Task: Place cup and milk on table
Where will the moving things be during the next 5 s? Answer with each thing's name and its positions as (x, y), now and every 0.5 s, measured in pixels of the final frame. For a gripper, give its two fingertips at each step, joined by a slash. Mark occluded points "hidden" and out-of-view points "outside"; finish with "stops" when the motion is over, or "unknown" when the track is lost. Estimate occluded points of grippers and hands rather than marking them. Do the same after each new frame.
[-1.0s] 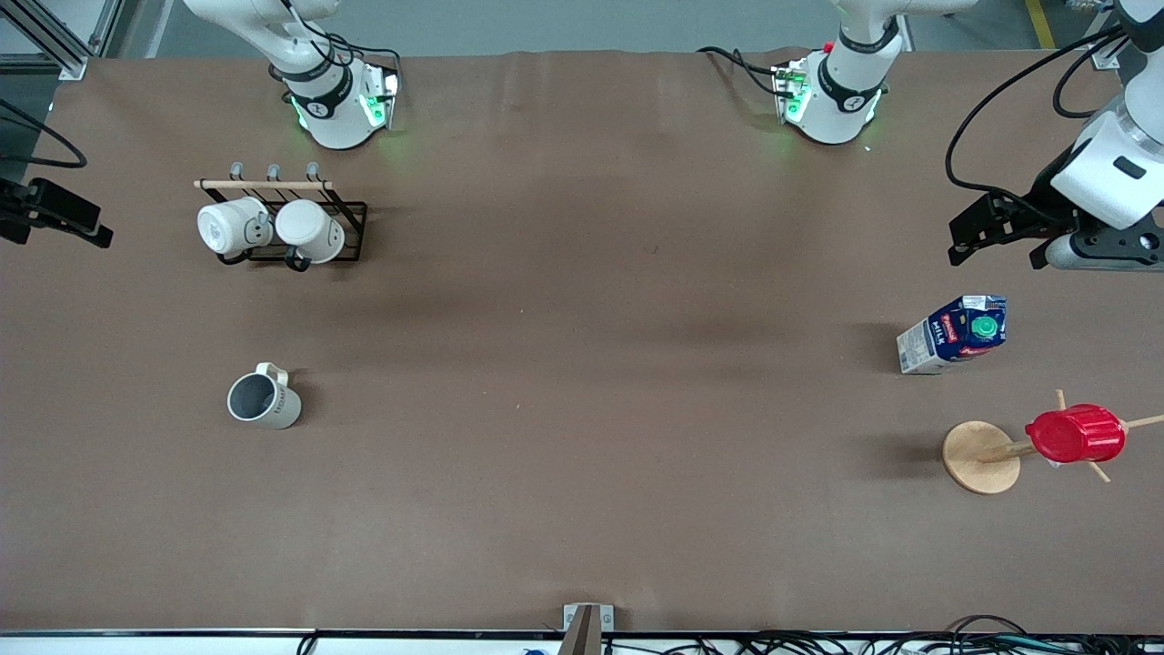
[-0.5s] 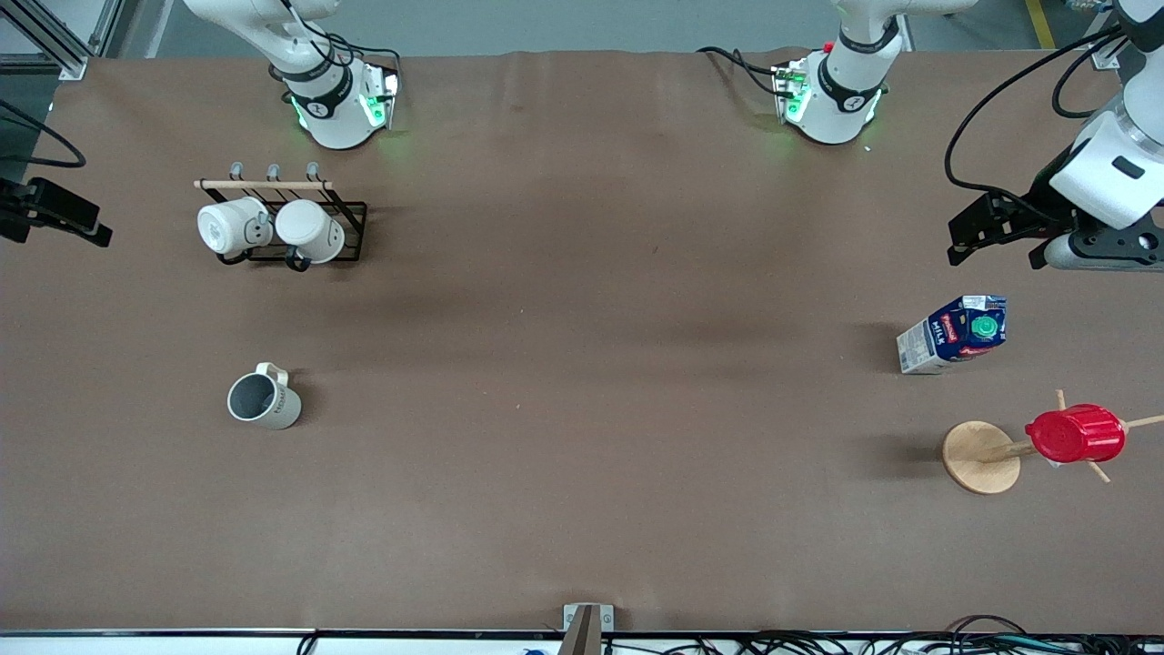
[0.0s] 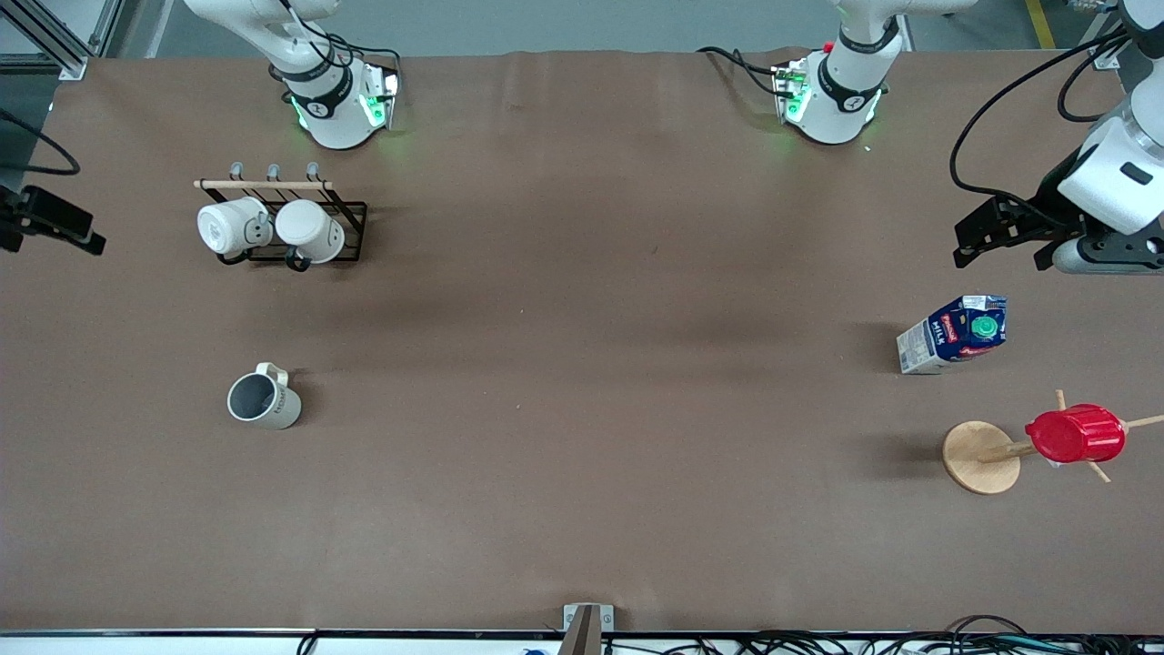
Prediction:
grey mug: (264, 397) (264, 397) (264, 397) (261, 397) (256, 397) (252, 397) (329, 382) (456, 362) (549, 343) (581, 336) (586, 337)
blue and white milk carton: (951, 335) (951, 335) (951, 335) (951, 335) (951, 335) (951, 335) (951, 335) (952, 335) (943, 335) (858, 332) (746, 322)
robot's left gripper: (960, 262)/(1034, 264) (982, 291)/(1052, 288) (1004, 335)/(1069, 329) (1002, 341)/(1062, 337) (974, 344)/(1031, 341) (957, 340)/(1012, 337) (950, 338)/(1003, 335) (952, 336)/(1001, 332) (965, 335)/(992, 333) (875, 331)/(903, 331) (747, 300)/(775, 301)
robot's right gripper: (23, 245)/(100, 248) (100, 367)/(165, 367) (186, 393)/(239, 391) (212, 405)/(262, 402) (229, 401)/(260, 399) (236, 401)/(238, 401) (270, 388)/(273, 389) (429, 360)/(431, 360) (533, 343)/(535, 343) (563, 328)/(565, 328) (566, 333)/(568, 333)

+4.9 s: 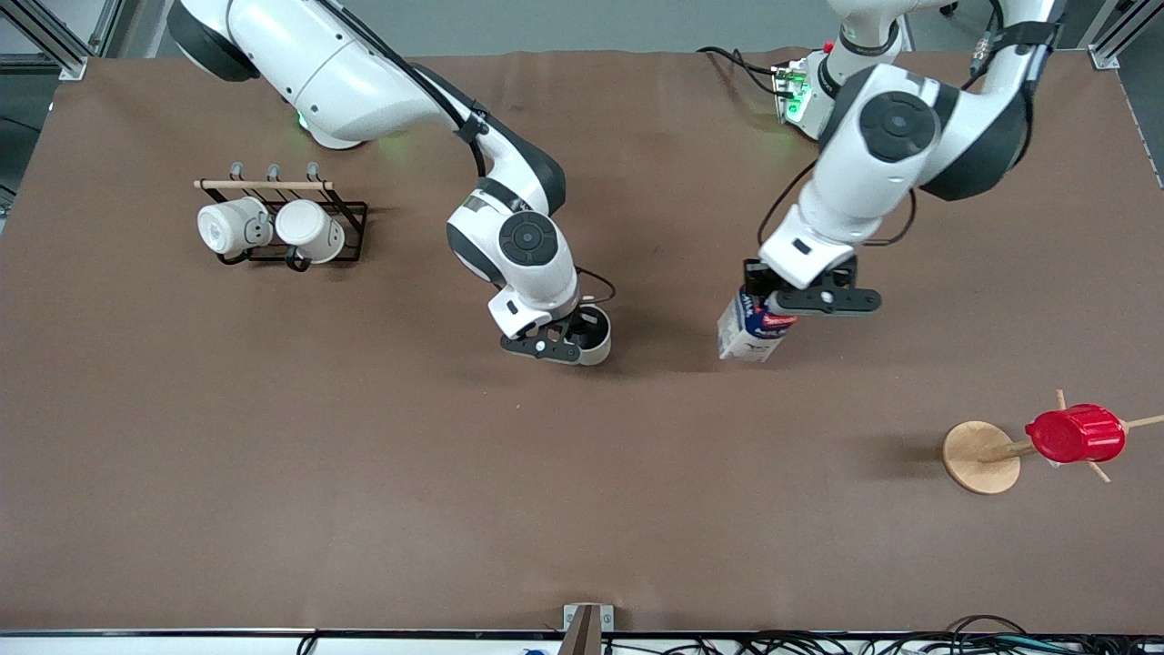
blue and white milk carton: (757, 322) (689, 320) (661, 315) stops
robot's left gripper: (759, 303)/(787, 304) (683, 304)/(710, 304) (658, 302)/(685, 303) (644, 307)/(669, 309) (643, 309)/(669, 310) (631, 308)/(680, 311) (643, 321)/(702, 319) (758, 310)/(825, 309) (921, 269)/(996, 274) (962, 237)/(1036, 242) (932, 240)/(1007, 247)
robot's right gripper: (566, 333)/(568, 333) (555, 333)/(576, 336) (478, 337)/(530, 351) (239, 336)/(304, 357) (10, 259)/(95, 268) (2, 244)/(83, 250) (5, 244)/(84, 250) stops

